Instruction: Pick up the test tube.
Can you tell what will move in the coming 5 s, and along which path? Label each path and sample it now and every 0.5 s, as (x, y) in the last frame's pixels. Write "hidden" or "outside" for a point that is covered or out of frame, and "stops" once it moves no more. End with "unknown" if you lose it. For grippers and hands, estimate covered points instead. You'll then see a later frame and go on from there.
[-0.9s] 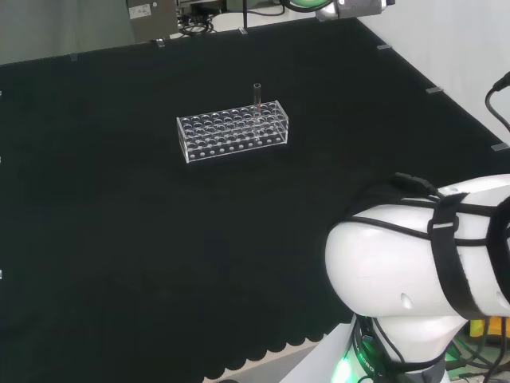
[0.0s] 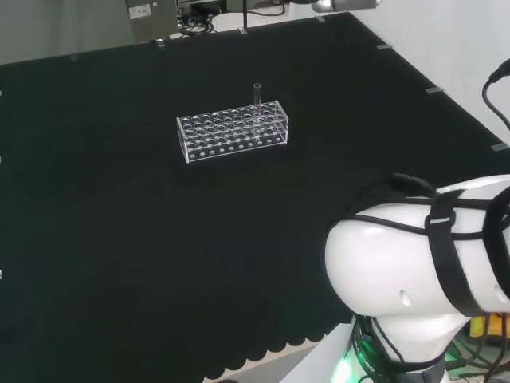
robot's hand: outside outside outside (251, 16) (254, 54) (253, 76) (259, 88) (266, 89) (263, 95) (260, 100) (260, 102)

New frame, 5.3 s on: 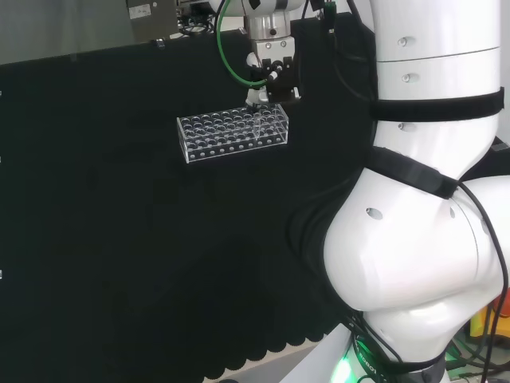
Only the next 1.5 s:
clear test tube: (257, 111) (256, 109) (255, 103) (257, 99)
robot's hand: (253, 99) (249, 97) (249, 94) (251, 87)

